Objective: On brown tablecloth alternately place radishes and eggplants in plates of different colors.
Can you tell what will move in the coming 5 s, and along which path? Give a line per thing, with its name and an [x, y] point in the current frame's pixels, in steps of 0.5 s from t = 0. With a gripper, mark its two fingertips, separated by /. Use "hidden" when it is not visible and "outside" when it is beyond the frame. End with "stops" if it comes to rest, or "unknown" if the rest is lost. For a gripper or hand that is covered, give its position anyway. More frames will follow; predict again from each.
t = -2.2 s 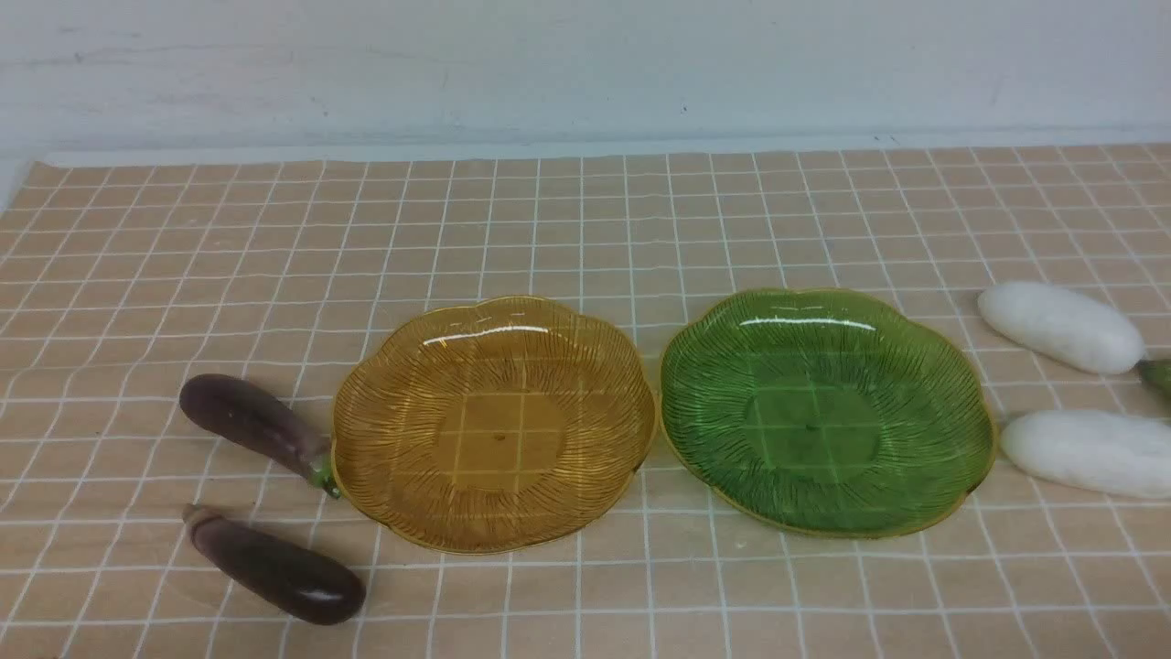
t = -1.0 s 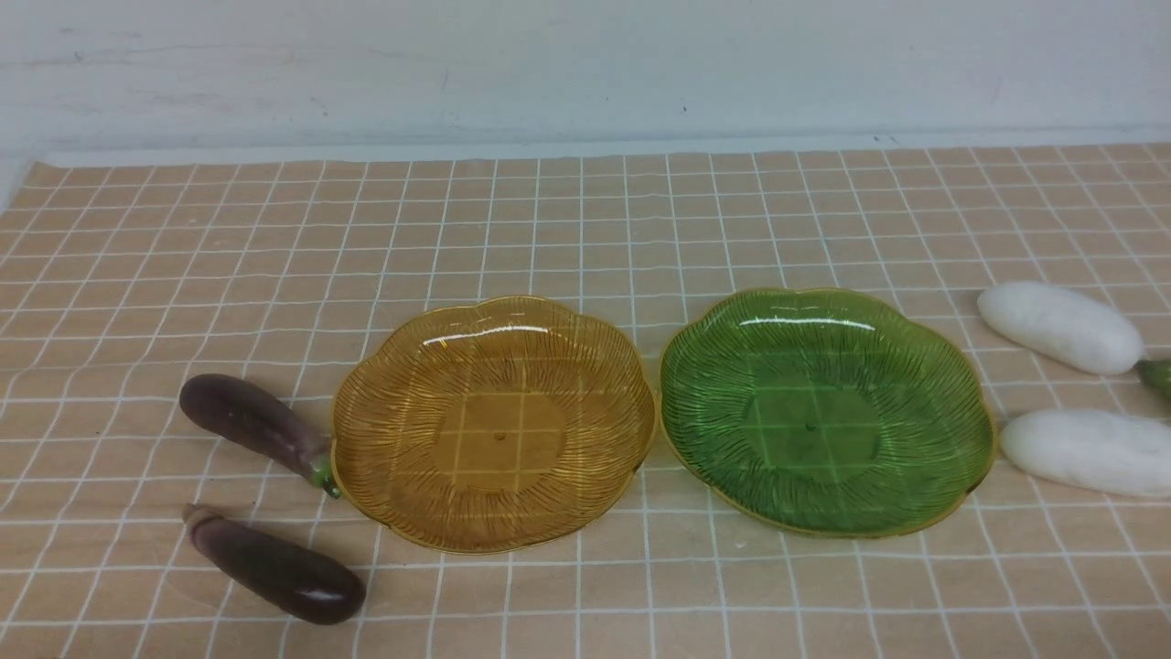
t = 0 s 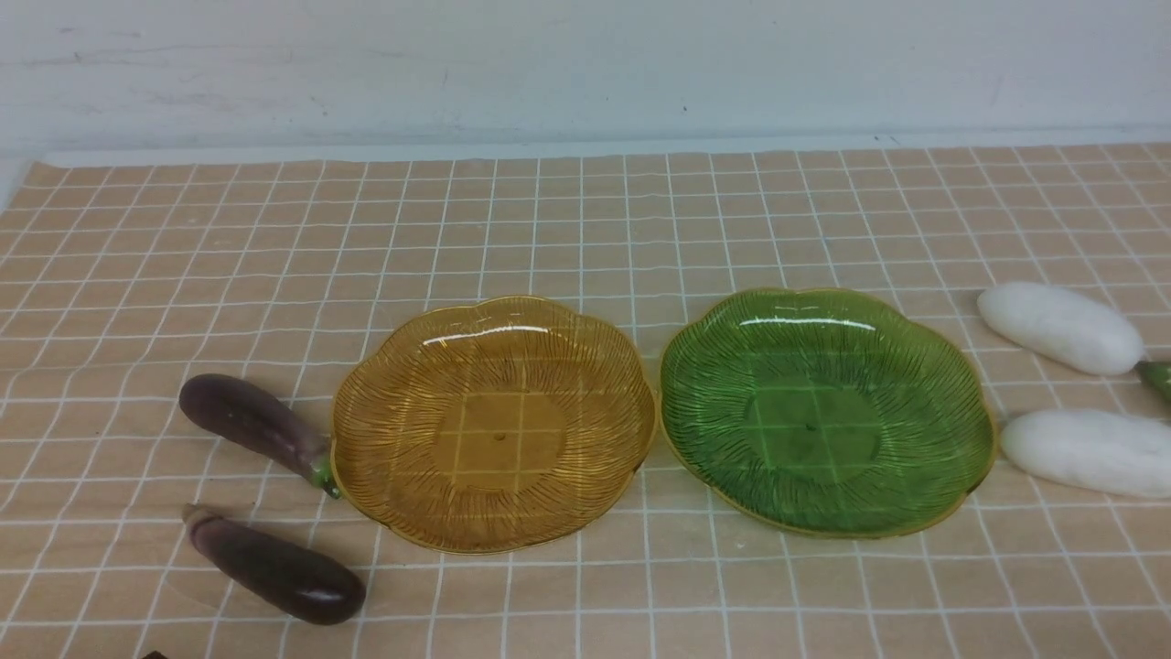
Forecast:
white radish: [1094, 452] [1094, 452] [1094, 452] [1094, 452] [1093, 444] [1091, 402] [1089, 326] [1002, 342] [893, 380] [847, 397] [843, 399]
robot's left gripper: outside [144, 644]/[144, 644] [203, 655]/[232, 647] [182, 650]/[249, 630] outside/[252, 642] outside/[252, 642] outside/[252, 643] outside/[252, 643] outside/[256, 657] outside outside
robot's right gripper: outside outside [1144, 468]/outside [1084, 422]/[1162, 495] [1074, 410]/[1128, 482] [1093, 412]/[1143, 470] [1140, 335]/outside [823, 351]/[888, 329] [844, 321]/[921, 294] [1089, 315]/[1107, 307] [1021, 351]/[1097, 302]

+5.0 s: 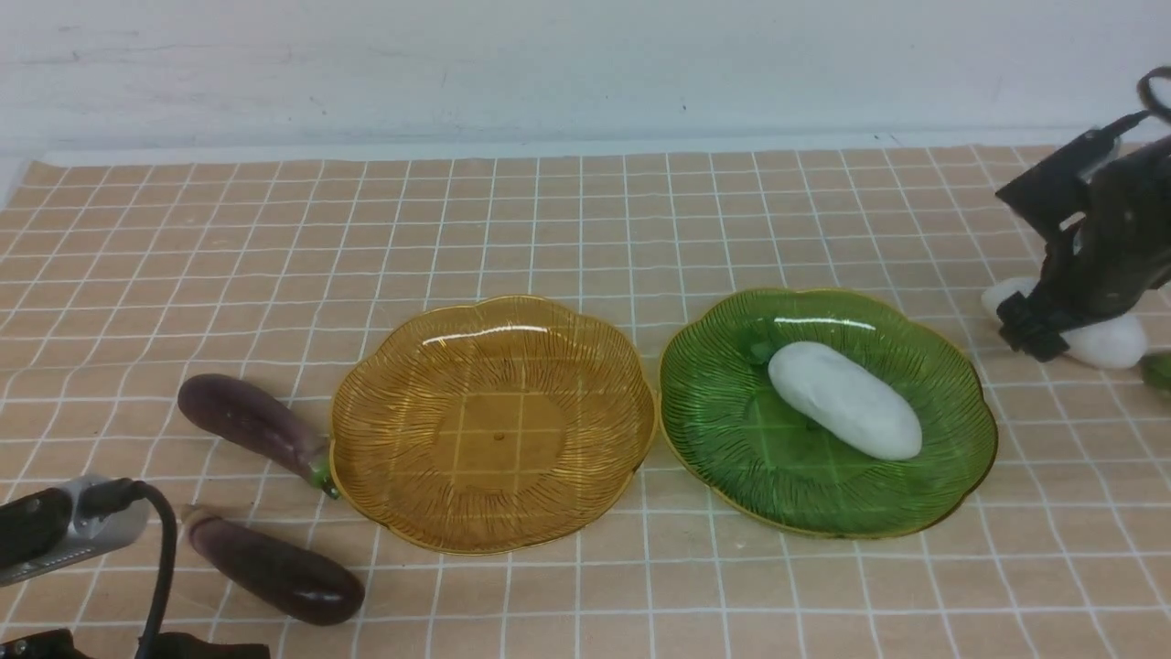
white radish with large green leaves: [1070, 328] [987, 341] [904, 354] [851, 399] [805, 451] [786, 473] stops
dark purple eggplant: [276, 567] [276, 567] [276, 567] [276, 567] [276, 567] [271, 569] [282, 541] [434, 457] [565, 418] [589, 421] [589, 421]
purple eggplant with green stem: [256, 427] [256, 427] [256, 427] [256, 427] [256, 427] [256, 427] [256, 427] [256, 427] [256, 427] [256, 427] [303, 416]
robot's left gripper: outside outside outside [166, 641]/[237, 625] [137, 583]/[223, 552] [228, 588]/[307, 535] [287, 533]/[328, 517] [512, 382]/[578, 369] [286, 359]/[288, 358] [220, 412]/[302, 387] [231, 428]/[283, 412]
robot's right gripper: [1021, 351]/[1097, 302] [1066, 363]/[1115, 327] [938, 255]/[1001, 254] [781, 416]/[850, 391] [834, 362]/[888, 347] [972, 460]/[977, 458] [966, 462]/[970, 460] [963, 469]/[968, 467] [963, 469]/[967, 467] [955, 466]/[959, 464] [951, 460]/[955, 458]

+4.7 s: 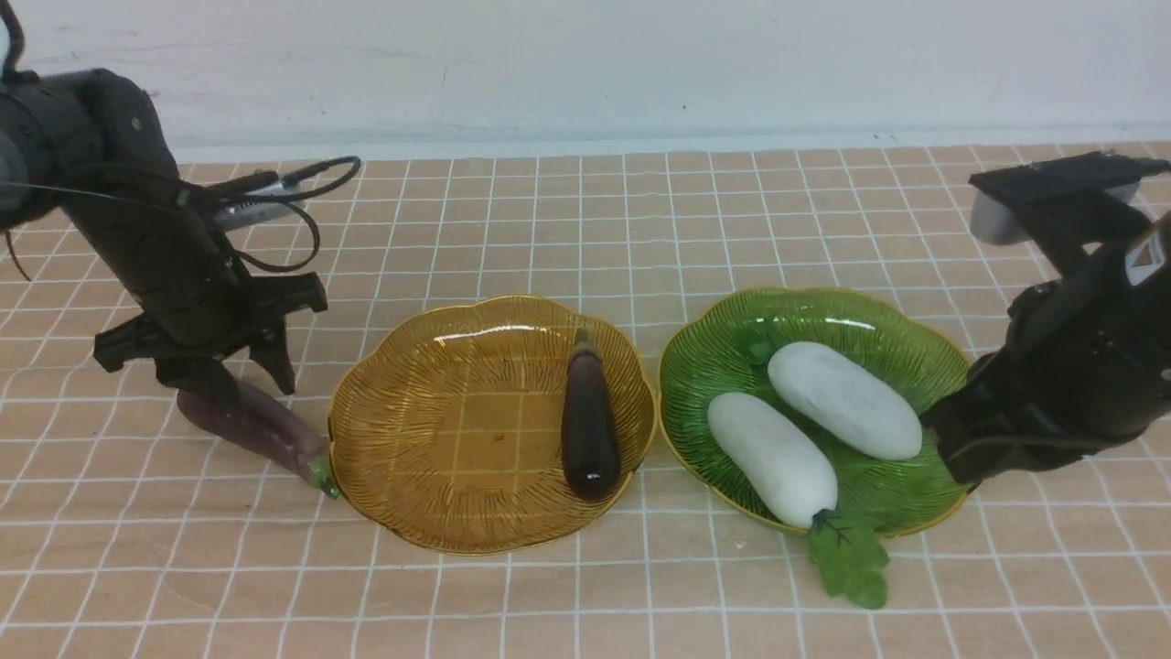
purple eggplant with green stem: [256, 427] [335, 408] [413, 390] [477, 380] [482, 401] [487, 422] stops
robot's left gripper: [212, 419]/[305, 389] [242, 364]/[277, 357] [490, 400]/[530, 403] [480, 381]/[544, 385] [517, 332]/[522, 332] [518, 332]/[520, 332] [517, 332]/[518, 332] [495, 308]/[496, 308] [403, 190]/[405, 190] [174, 470]/[176, 471] [41, 581]/[42, 582]
robot's right gripper: [952, 461]/[956, 460] [970, 459]/[974, 458] [1121, 388]/[1126, 386] outside outside outside outside outside outside stops

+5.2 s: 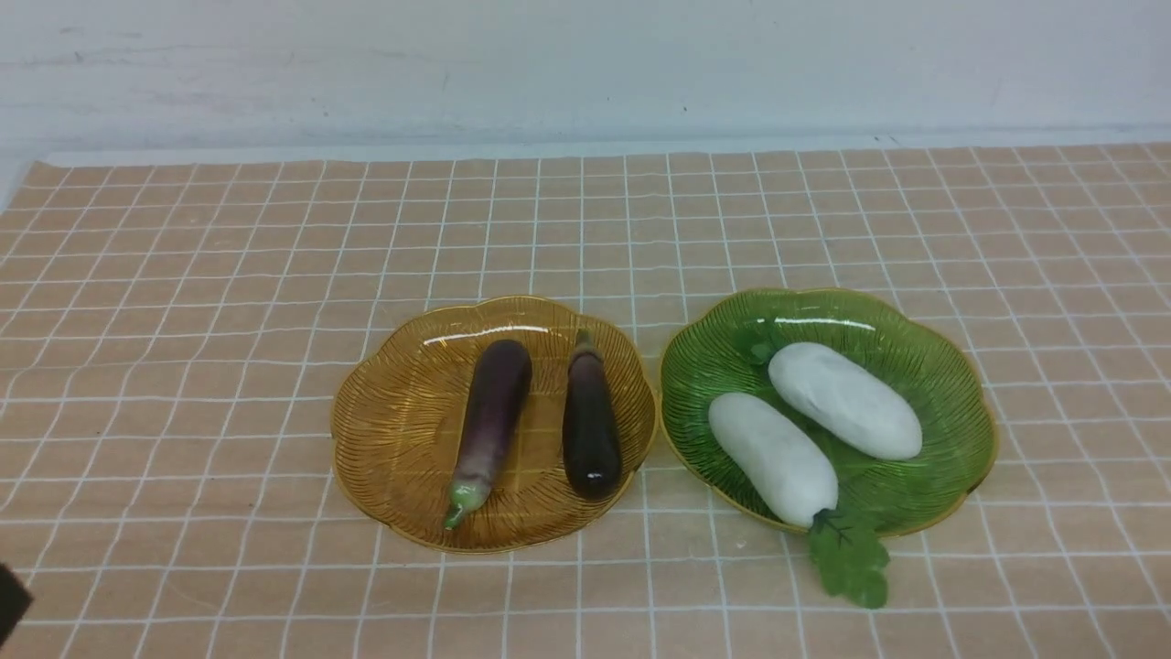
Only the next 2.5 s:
robot's left gripper: outside [68, 594]/[70, 595] outside stops

